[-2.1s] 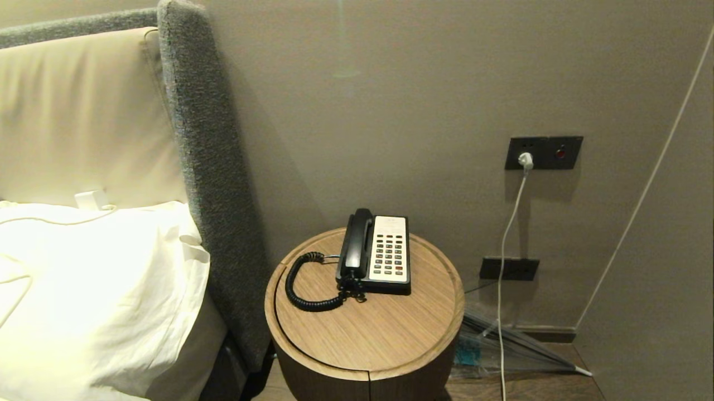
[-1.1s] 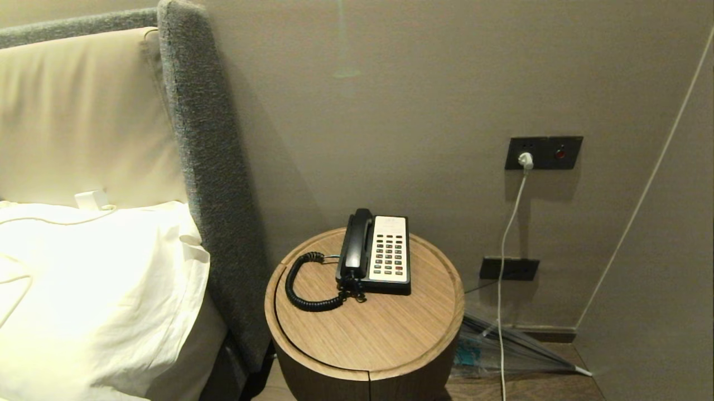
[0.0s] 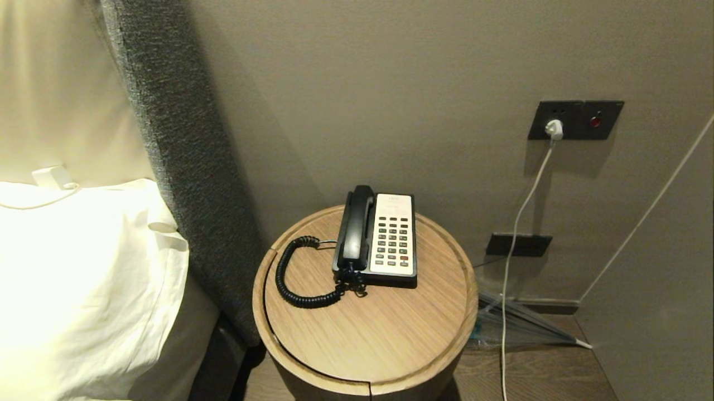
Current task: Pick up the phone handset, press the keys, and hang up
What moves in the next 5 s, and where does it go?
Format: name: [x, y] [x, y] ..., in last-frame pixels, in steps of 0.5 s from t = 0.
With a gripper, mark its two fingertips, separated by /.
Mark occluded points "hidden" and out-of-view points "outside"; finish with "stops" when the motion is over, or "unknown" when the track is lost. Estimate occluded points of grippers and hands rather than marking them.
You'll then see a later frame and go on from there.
black phone handset: [357, 227] [356, 218] [355, 209] [355, 204] stops
phone base with white keypad: [376, 241] [378, 232] [380, 225] [383, 220] stops
robot's left gripper: outside outside outside outside outside outside [20, 139]/[23, 140] [249, 132]/[262, 134] [274, 136]/[326, 147] [295, 160]/[360, 179] [307, 172]/[379, 191]

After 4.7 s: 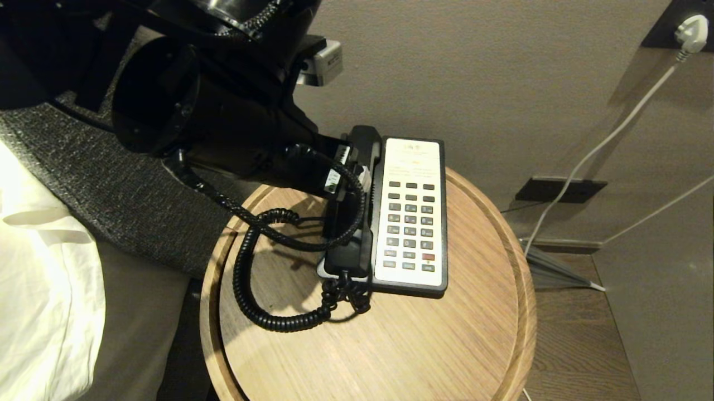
black phone handset: [355, 200] [355, 200] [355, 200] [355, 200] [352, 199] [344, 194] [272, 136] [176, 105] [72, 83] [3, 75] [2, 113]
robot's left gripper: [298, 163]/[366, 183] [306, 173]/[379, 194] [312, 180]/[388, 199] [322, 188]/[389, 203] [341, 192]/[370, 199] [330, 178]/[360, 183] [264, 120]/[302, 117] [79, 61]/[107, 20] outside outside outside
robot's right gripper: outside outside outside outside outside outside outside outside outside outside [595, 180]/[595, 180]

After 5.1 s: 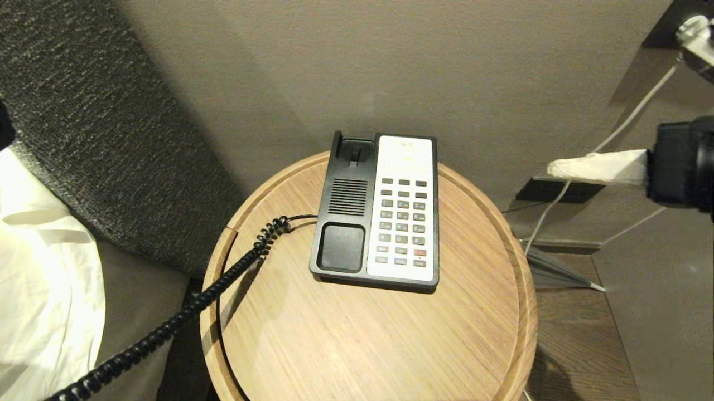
black phone handset: [2, 126] [2, 147] [3, 149] [3, 152] [3, 151] [3, 156] [4, 162] [5, 168] [5, 175] [6, 180] [6, 181]
robot's right gripper: [551, 169]/[552, 169] [463, 195]/[464, 195] [442, 205]/[443, 205] [426, 207]/[427, 207] [423, 204]/[424, 204] [420, 205]/[422, 205] [417, 208]/[418, 208] [423, 198]/[425, 198] [420, 205]/[421, 206] [417, 210]/[418, 210] [415, 212]/[417, 212]

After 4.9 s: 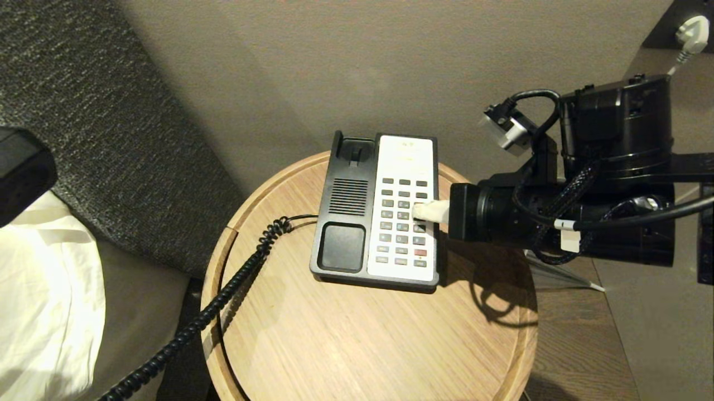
black phone handset: [6, 180] [6, 184] [6, 190] [7, 193] [7, 193] [6, 192] [6, 192] stops
robot's right gripper: [416, 212]/[417, 212] [416, 221]/[417, 220] [422, 208]/[423, 208] [429, 225]/[430, 225] [423, 228]/[424, 228] [418, 228]/[419, 228] [419, 227]/[420, 227] [422, 231]/[423, 231] [422, 238]/[423, 238] stops

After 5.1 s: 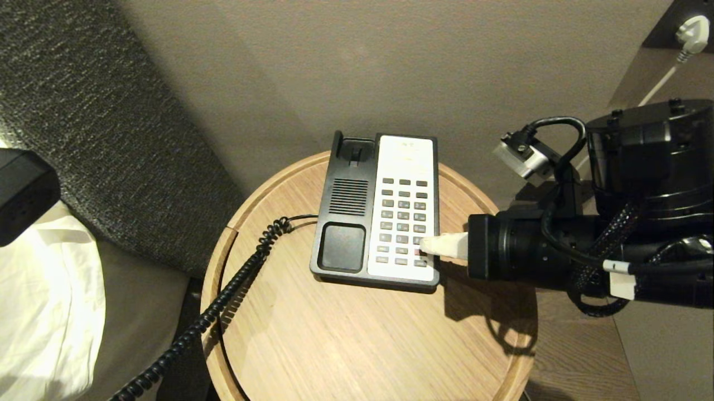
black phone handset: [7, 200] [7, 203] [6, 201] [6, 200] [5, 198] [4, 199] [19, 198] [118, 177] [282, 134] [319, 156] [330, 173]
robot's left gripper: outside outside outside outside outside outside outside [107, 165]/[114, 141] [268, 125]/[299, 120] [304, 138]/[335, 137] [313, 153]/[345, 152]
robot's right gripper: [424, 245]/[425, 245] [420, 260]/[421, 260] [417, 260]/[418, 260] [418, 258]/[419, 257] [416, 260]/[417, 260] [419, 251]/[420, 251] [429, 244]/[430, 244] [484, 189]/[486, 189] [505, 165]/[506, 165] [502, 178]/[504, 179] [505, 185]/[506, 185]

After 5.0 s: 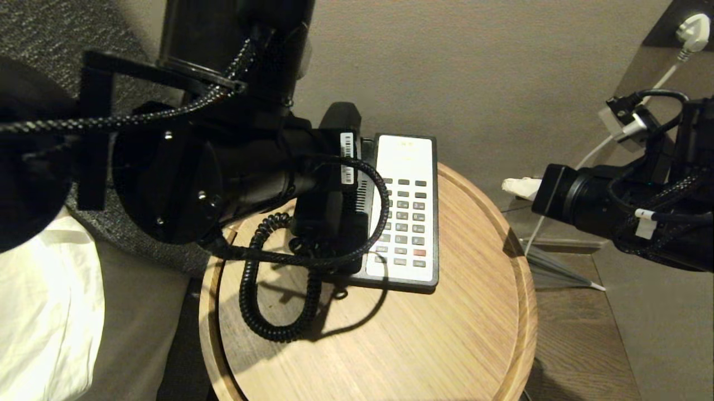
black phone handset: [330, 173] [337, 179] [345, 187] [347, 192] stops
robot's left gripper: [313, 153]/[345, 152] [322, 161]/[353, 160] [327, 170]/[358, 169] [334, 177]/[364, 177] [337, 181]/[367, 182] [334, 189]/[364, 190] [320, 185]/[376, 186] [277, 138]/[340, 126] [111, 109]/[114, 107] outside outside
robot's right gripper: [505, 185]/[506, 185] [502, 189]/[503, 189] [500, 191]/[501, 191] [500, 189]/[501, 189] [499, 189]/[500, 189] [498, 181]/[499, 181] [497, 182]/[498, 182] [484, 177]/[485, 177] [470, 198]/[471, 198] [455, 226]/[456, 225] [447, 240]/[448, 240]

